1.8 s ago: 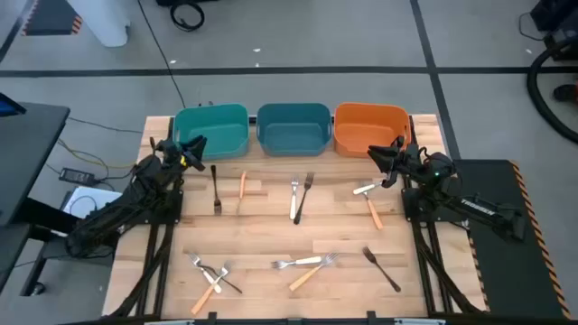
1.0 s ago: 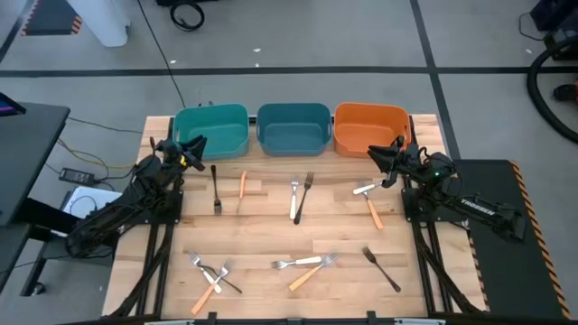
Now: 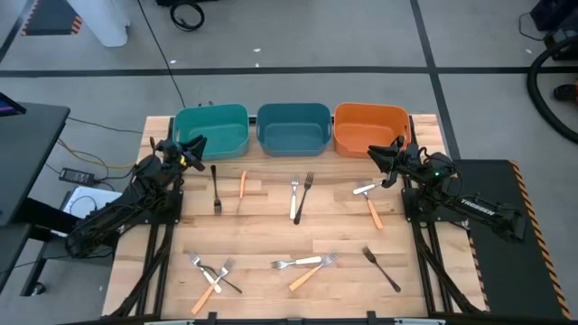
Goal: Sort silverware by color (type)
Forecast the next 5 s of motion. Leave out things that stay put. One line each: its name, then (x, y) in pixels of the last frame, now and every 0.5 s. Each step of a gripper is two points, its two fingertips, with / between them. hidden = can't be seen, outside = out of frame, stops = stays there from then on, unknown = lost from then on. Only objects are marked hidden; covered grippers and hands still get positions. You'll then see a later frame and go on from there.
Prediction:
robot's left gripper: (203, 136)/(207, 138) (203, 136)/(207, 138) (203, 136)/(207, 138) (203, 136)/(207, 138) (203, 136)/(207, 138) (203, 136)/(207, 138) (201, 134)/(204, 135) (202, 134)/(204, 135) (199, 132)/(202, 133) (192, 129)/(195, 129) (182, 118)/(184, 120)
robot's right gripper: (368, 151)/(369, 147) (368, 151)/(369, 147) (368, 151)/(369, 147) (368, 151)/(369, 147) (370, 147)/(371, 143) (380, 138)/(381, 135) (408, 122)/(409, 119) (407, 122)/(407, 119) (408, 120)/(409, 117) (405, 116)/(407, 115) (417, 112)/(418, 109)

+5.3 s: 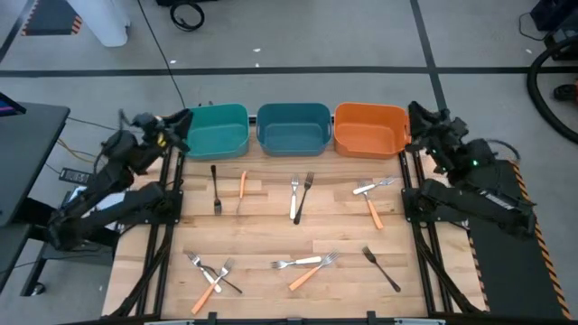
robot's left gripper: (191, 109)/(196, 112) (208, 94)/(213, 98) (208, 91)/(213, 95) (209, 94)/(214, 97) (210, 96)/(215, 100) (210, 97)/(215, 101) stops
robot's right gripper: (405, 105)/(408, 102) (382, 131)/(385, 127) (371, 158)/(373, 153) (375, 171)/(376, 166) (371, 178)/(373, 173) (368, 188)/(368, 182) (361, 191)/(360, 185) (360, 193)/(360, 187) stops

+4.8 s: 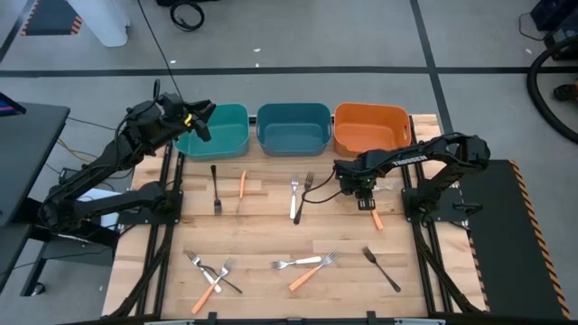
white-handled fork: (376, 189) (377, 190) (376, 186) (356, 180) (337, 173) (321, 168) stops
robot's right gripper: (360, 196)/(360, 191) (362, 195)/(361, 191) (359, 189)/(359, 186) (322, 154)/(322, 150) (310, 139)/(311, 136) (319, 175)/(320, 170) (321, 176)/(322, 170) (321, 174)/(323, 169) (322, 175)/(323, 170) (323, 176)/(325, 170) (327, 178)/(329, 172)

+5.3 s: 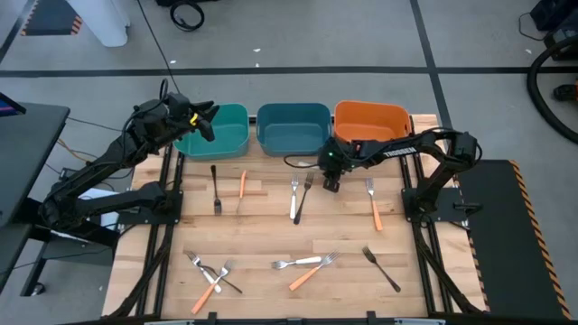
white-handled fork: (320, 168) (317, 169) (318, 173) (324, 179) (323, 178) (322, 178) (325, 176) (323, 156) (312, 109) (304, 125) (301, 136)
robot's right gripper: (322, 174)/(324, 169) (322, 175)/(323, 170) (327, 180)/(327, 180) (330, 175)/(330, 175) (324, 184)/(326, 181) (325, 184)/(327, 180) (332, 182)/(332, 182) (329, 165)/(329, 165) (311, 115)/(311, 115) (304, 119)/(305, 118) (307, 113)/(309, 110)

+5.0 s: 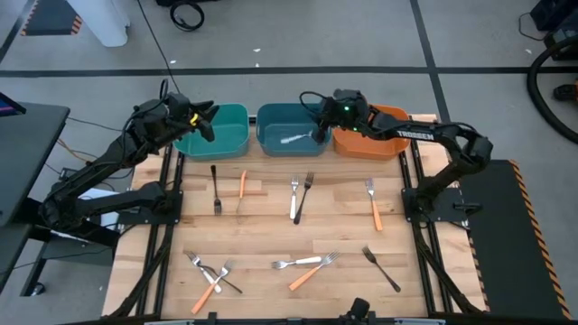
wooden-handled fork: (241, 193) (241, 193) (241, 193) (241, 193) (241, 193) (241, 192) (241, 186) (235, 154) (228, 133) (224, 133) (219, 132)
robot's left gripper: (214, 102)/(219, 106) (227, 120)/(231, 123) (234, 166)/(240, 167) (238, 196)/(244, 197) (238, 205)/(245, 206) (239, 207)/(243, 208) (245, 201)/(245, 201) (237, 162)/(237, 162) (209, 129)/(210, 130) (208, 134)/(209, 135) (208, 133)/(211, 138)
robot's right gripper: (307, 113)/(309, 110) (321, 91)/(324, 88) (337, 79)/(340, 76) (339, 79)/(343, 76) (339, 79)/(343, 76) (339, 79)/(343, 76) (339, 80)/(343, 76) (339, 80)/(343, 77) (336, 84)/(340, 81) (332, 90)/(336, 86) (323, 102)/(326, 99)

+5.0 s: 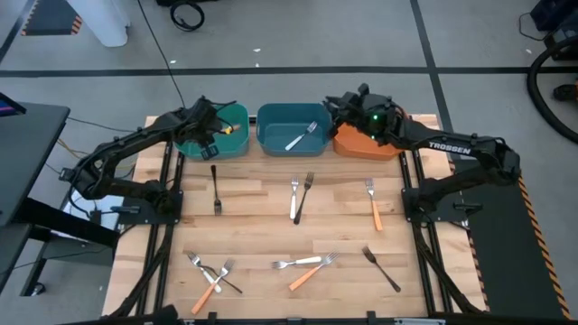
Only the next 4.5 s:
dark metal fork: (381, 269) (381, 269) (381, 269) (381, 269) (381, 269) (381, 269) (381, 269) (381, 268) (371, 231) (371, 156)
robot's left gripper: (208, 133)/(211, 138) (219, 124)/(222, 129) (225, 90)/(229, 95) (225, 88)/(229, 94) (226, 89)/(230, 95) stops
robot's right gripper: (323, 102)/(326, 99) (338, 158)/(340, 154) (370, 209)/(374, 205) (377, 243)/(382, 237) (379, 268)/(384, 262) (376, 271)/(381, 266) (376, 273)/(382, 268) (381, 271)/(382, 270) (372, 242)/(372, 241) (369, 147)/(369, 147)

